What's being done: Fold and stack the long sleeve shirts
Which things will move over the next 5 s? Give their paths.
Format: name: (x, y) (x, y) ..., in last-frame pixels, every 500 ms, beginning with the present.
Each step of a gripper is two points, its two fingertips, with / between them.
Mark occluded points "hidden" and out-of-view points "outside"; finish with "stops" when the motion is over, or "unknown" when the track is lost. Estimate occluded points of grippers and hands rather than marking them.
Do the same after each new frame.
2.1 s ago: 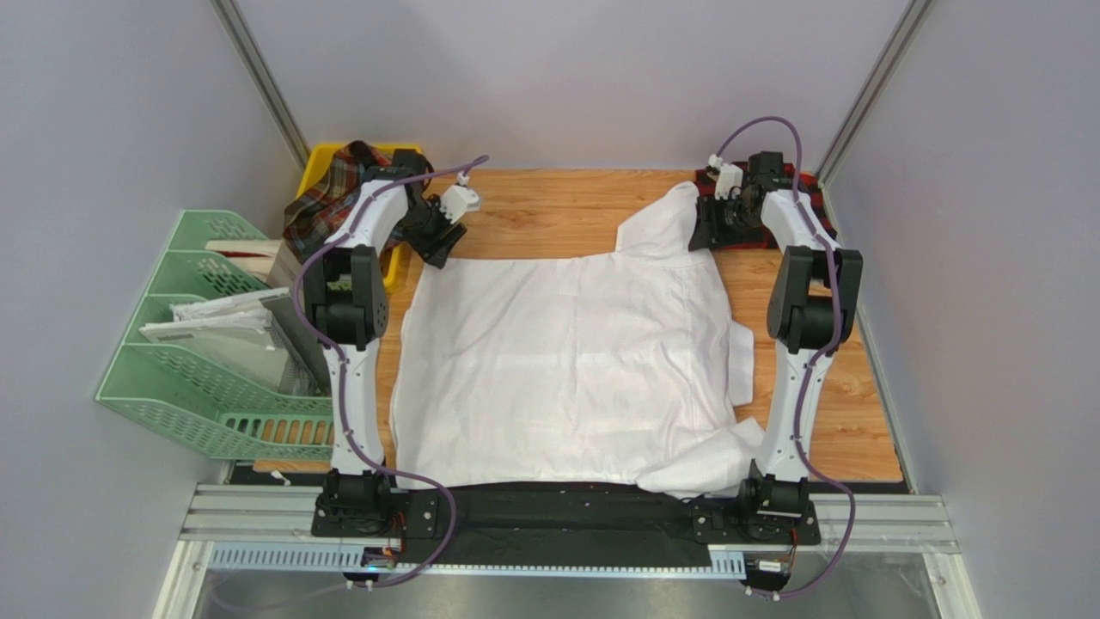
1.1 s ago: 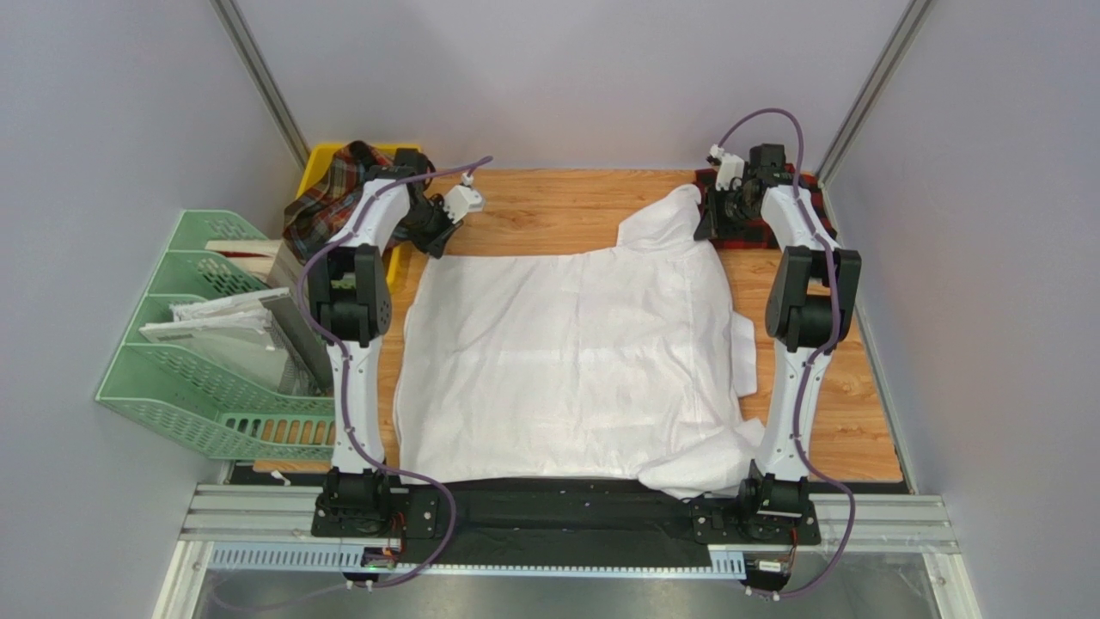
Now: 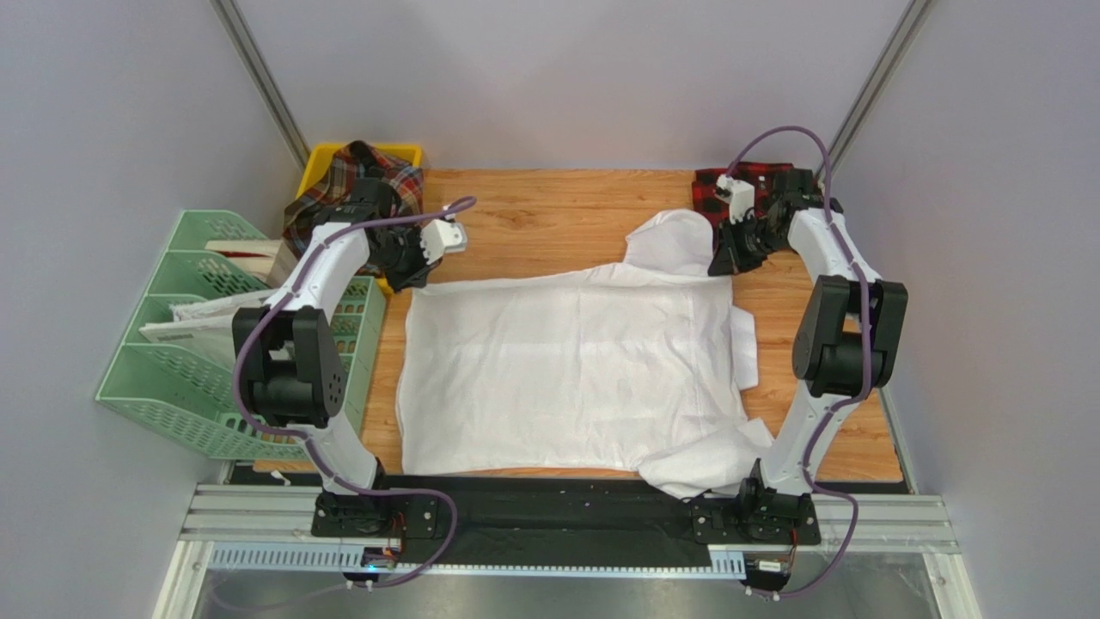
robot's left gripper: (425, 286)/(425, 286) (424, 311)/(424, 311) (420, 297)/(420, 297) (431, 306)/(434, 319) (430, 313)/(433, 325) (427, 317)/(430, 331) (426, 317)/(426, 317) (418, 311)/(418, 311) (420, 310)/(424, 330) (438, 249)/(452, 285) (440, 253)/(455, 287)
robot's right gripper: (712, 273)/(712, 273) (708, 311)/(708, 311) (711, 304)/(711, 304) (709, 316)/(709, 316) (709, 314)/(710, 314) (710, 312)/(710, 312) (711, 306)/(711, 306) (713, 316)/(713, 316) (702, 315)/(723, 307) (669, 211)/(697, 200) (663, 233)/(663, 233)

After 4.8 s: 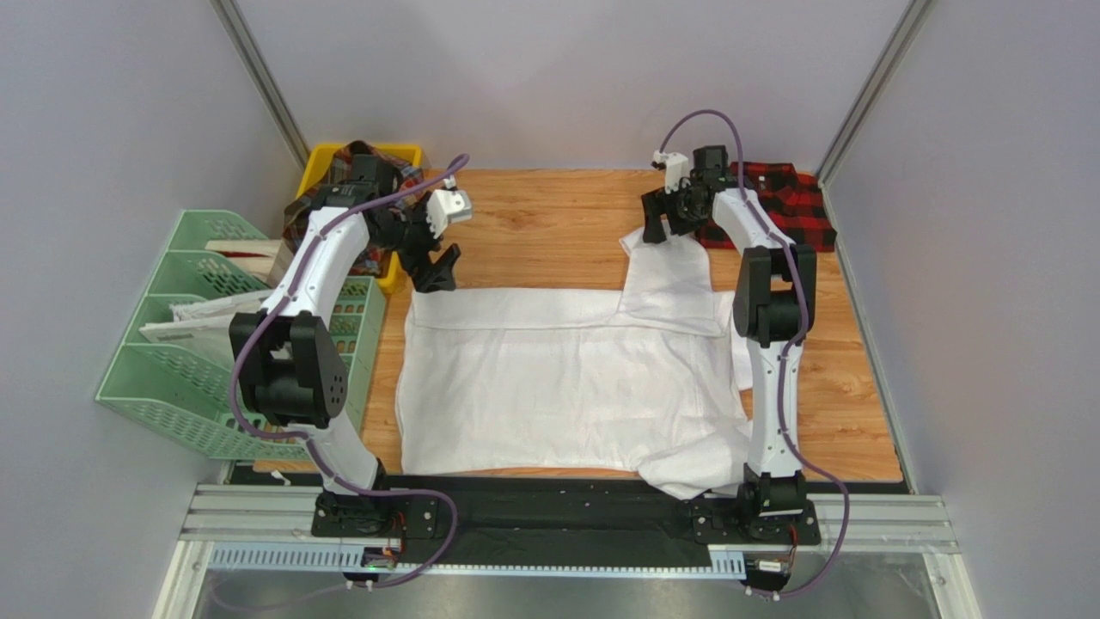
robot's left gripper: (441, 252)/(455, 286) (432, 240)/(452, 274) (428, 253)/(451, 289) (436, 266)/(460, 298) (417, 226)/(453, 258) (422, 234)/(456, 261) (474, 271)/(492, 311) (572, 319)/(577, 369) (612, 351)/(611, 363) (575, 456)/(575, 456) (583, 476)/(583, 476)
robot's right gripper: (649, 239)/(676, 229) (670, 220)/(670, 220) (677, 403)/(690, 380) (645, 311)/(665, 297) (637, 302)/(659, 295) (642, 306)/(642, 306) (641, 313)/(641, 313) (643, 359)/(643, 359) (639, 376)/(639, 376) (664, 337)/(684, 303) (664, 314)/(684, 301)

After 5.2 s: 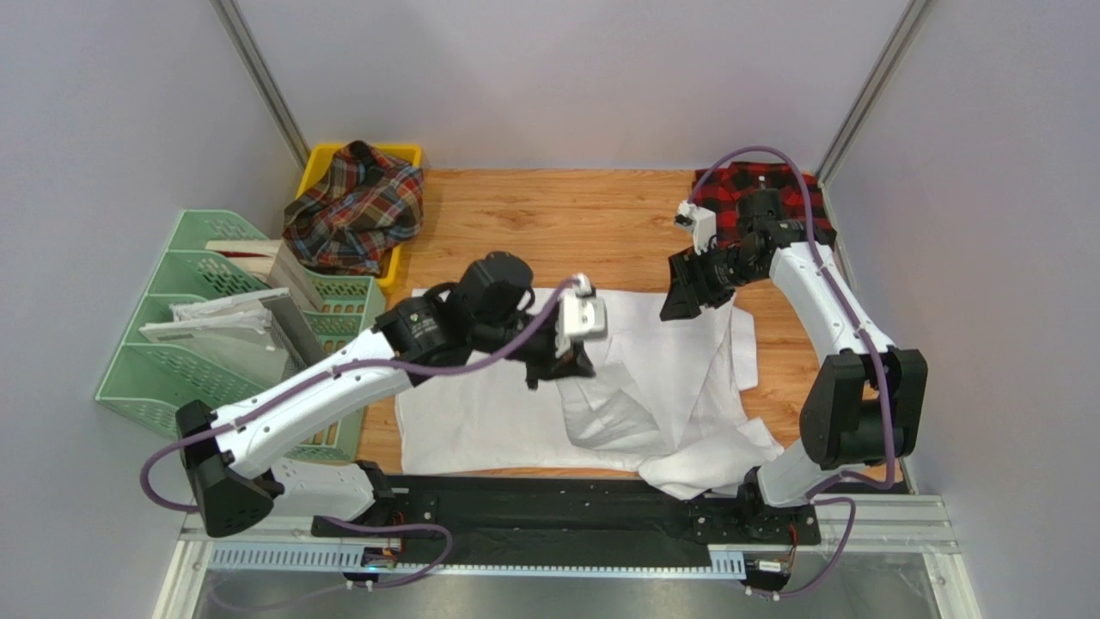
white long sleeve shirt: (583, 382) (583, 382) (583, 382) (583, 382) (583, 382) (583, 382) (586, 357) (594, 340) stops
robot's left gripper: (595, 373)/(595, 373) (489, 311)/(489, 311) (452, 301)/(452, 301) (443, 312)/(443, 312) (416, 331)/(442, 331) (431, 338)/(456, 347) (435, 323)/(453, 328) (437, 294)/(459, 308) (426, 385)/(439, 413) (425, 402)/(425, 433) (427, 403)/(426, 407)
robot's right gripper: (662, 317)/(682, 306) (658, 331)/(677, 326) (664, 339)/(682, 334) (671, 320)/(691, 314) (680, 321)/(699, 314) (682, 341)/(693, 334) (683, 324)/(694, 317) (694, 322)/(717, 301) (732, 455)/(750, 423) (742, 434)/(742, 434) (743, 430)/(743, 430)

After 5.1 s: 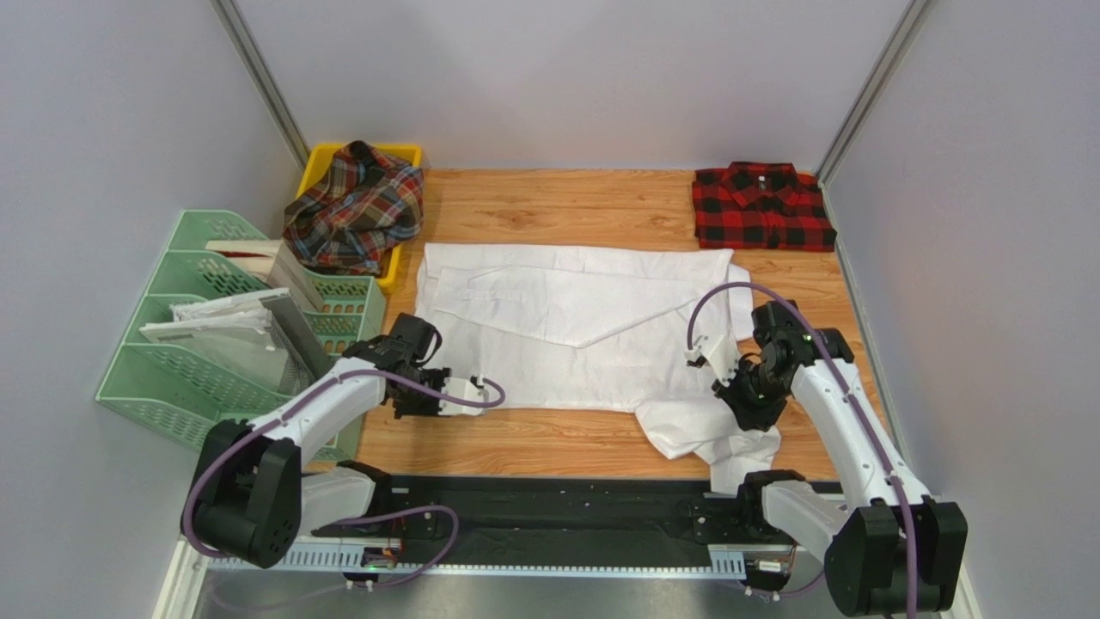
white long sleeve shirt: (595, 339) (595, 325) (596, 308) (592, 307) stops
robot's left gripper: (424, 406)/(424, 406) (422, 388)/(422, 388) (433, 306)/(433, 306) (435, 303)/(435, 303) (433, 304)/(433, 304) (424, 278)/(436, 304) (435, 280)/(449, 307) (434, 288)/(449, 315) stops
robot's right gripper: (744, 426)/(744, 426) (758, 403)/(758, 403) (749, 316)/(749, 316) (731, 298)/(731, 298) (710, 298)/(722, 286) (755, 337)/(788, 329) (742, 347)/(769, 342) (750, 348)/(767, 342) (755, 340)/(755, 340) (753, 348)/(773, 342) (749, 348)/(764, 343)

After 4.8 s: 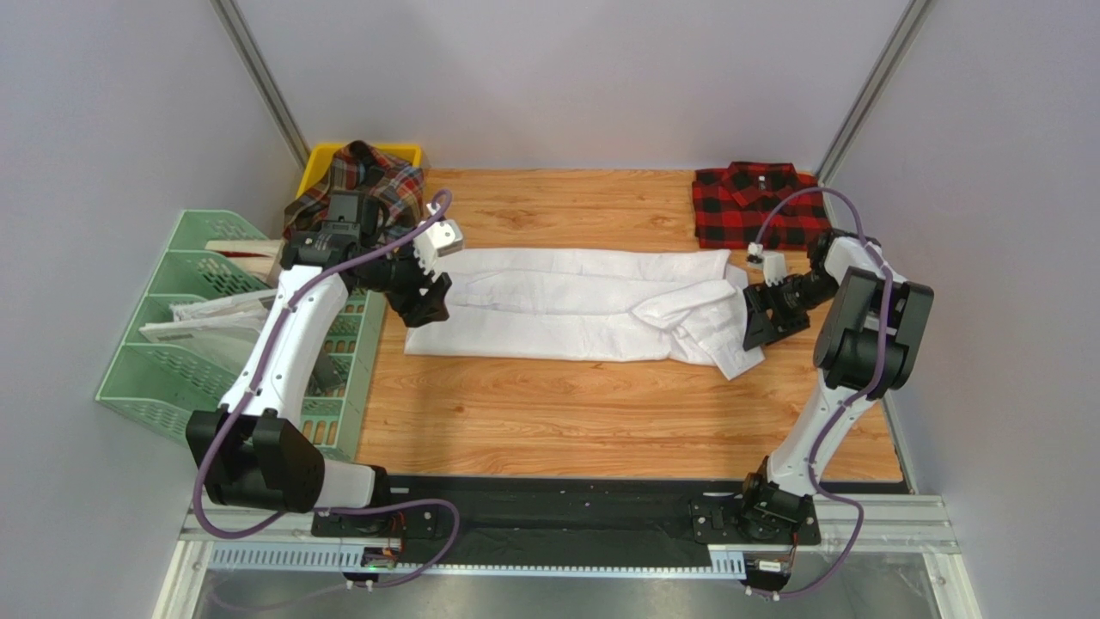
robot's left gripper: (433, 288)/(448, 316) (433, 288)/(448, 317) (433, 288)/(448, 317) (481, 252)/(497, 301) (606, 264)/(612, 313) (633, 249)/(642, 289) (635, 207)/(635, 207) (618, 130)/(618, 130) (608, 161)/(608, 161) (538, 258)/(538, 258) (501, 283)/(501, 283)
robot's right gripper: (746, 348)/(766, 343) (743, 353)/(756, 350) (749, 353)/(749, 353) (708, 297)/(708, 297) (668, 267)/(668, 267) (649, 258)/(649, 258) (656, 237)/(658, 238) (675, 249)/(681, 251) (676, 300)/(681, 302) (690, 338)/(691, 338) (697, 347)/(697, 347)

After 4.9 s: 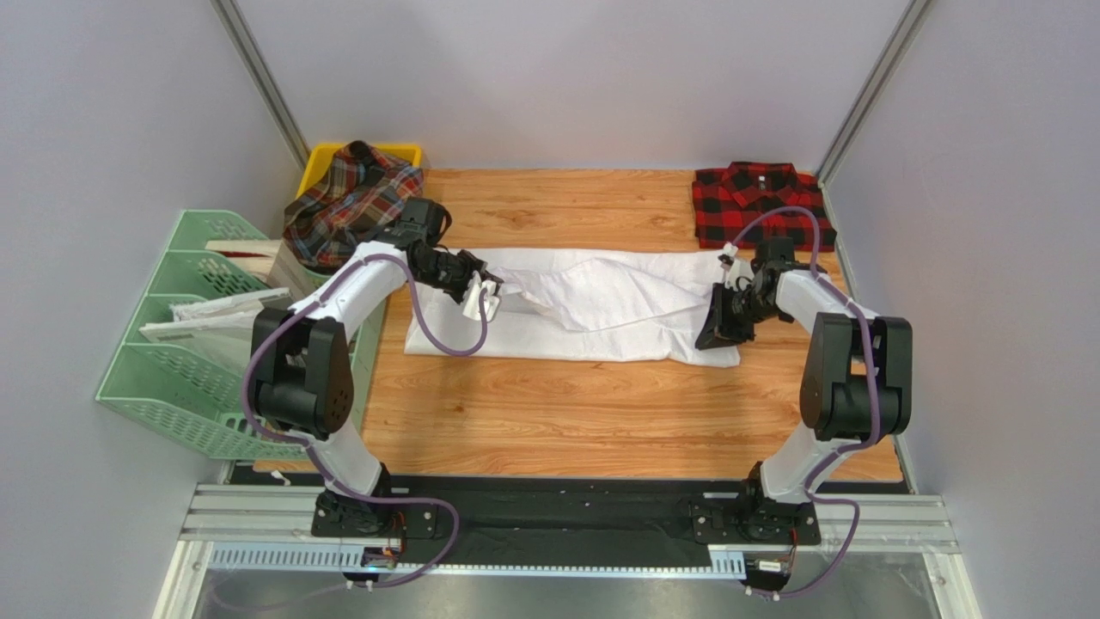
white long sleeve shirt: (581, 306) (581, 306) (581, 306) (581, 306) (564, 332) (553, 357) (553, 358) (534, 333) (534, 327) (536, 324) (576, 309)
robot's left gripper: (502, 286)/(502, 286) (485, 268)/(473, 295) (476, 224)/(471, 269) (471, 246)/(483, 274) (450, 316)/(451, 318) (435, 355)/(452, 367) (420, 286)/(451, 311) (393, 267)/(426, 281) (426, 341)/(454, 355) (428, 356)/(455, 369) (433, 342)/(463, 359)
robot's right gripper: (697, 345)/(698, 346) (697, 352)/(697, 352) (704, 335)/(705, 335) (700, 340)/(701, 340) (709, 342)/(710, 342) (692, 310)/(693, 310) (668, 342)/(669, 341) (624, 254)/(625, 254) (635, 216)/(640, 213) (577, 318)/(582, 316) (616, 308)/(619, 307)

